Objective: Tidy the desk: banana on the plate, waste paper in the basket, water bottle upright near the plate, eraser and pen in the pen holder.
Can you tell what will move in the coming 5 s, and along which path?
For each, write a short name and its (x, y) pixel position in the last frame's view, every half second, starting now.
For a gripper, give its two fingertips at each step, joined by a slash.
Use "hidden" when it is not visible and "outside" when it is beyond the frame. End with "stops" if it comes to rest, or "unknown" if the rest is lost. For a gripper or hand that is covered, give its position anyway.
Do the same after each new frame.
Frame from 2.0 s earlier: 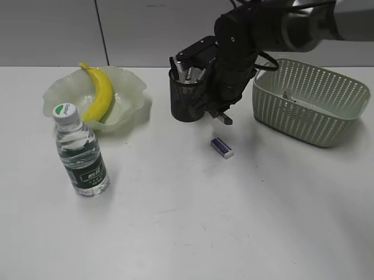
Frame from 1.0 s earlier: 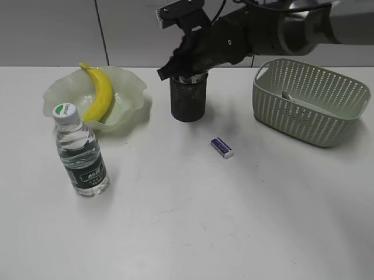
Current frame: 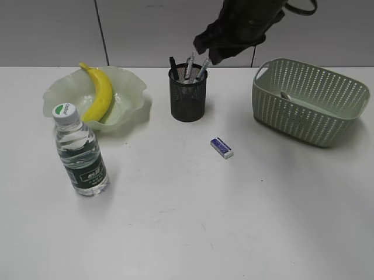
robot's left gripper: outside outside outside outside (87, 101)/(106, 107) (188, 98)/(211, 100) (216, 124)/(244, 118) (210, 145)/(236, 138) (215, 152)/(234, 146) (222, 148)/(222, 147) (210, 139)/(226, 135)
robot's right gripper: (212, 61)/(230, 54) (304, 104)/(324, 94) outside outside stops

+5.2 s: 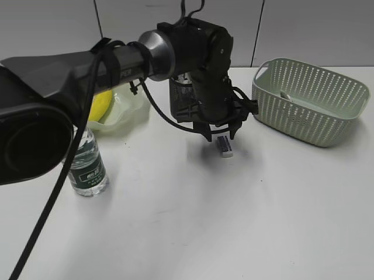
white eraser with blue sleeve: (224, 146) (224, 146) (224, 146) (224, 147) (223, 139) (221, 97) (202, 80) (189, 69) hidden hidden hidden
robot's left gripper: (211, 137)/(230, 135) (215, 131)/(233, 131) (215, 134)/(234, 133) (218, 142)/(233, 142) (218, 144)/(227, 144) (216, 80)/(227, 80) (182, 48)/(191, 48) (185, 54)/(197, 54) (174, 44)/(192, 43) outside outside

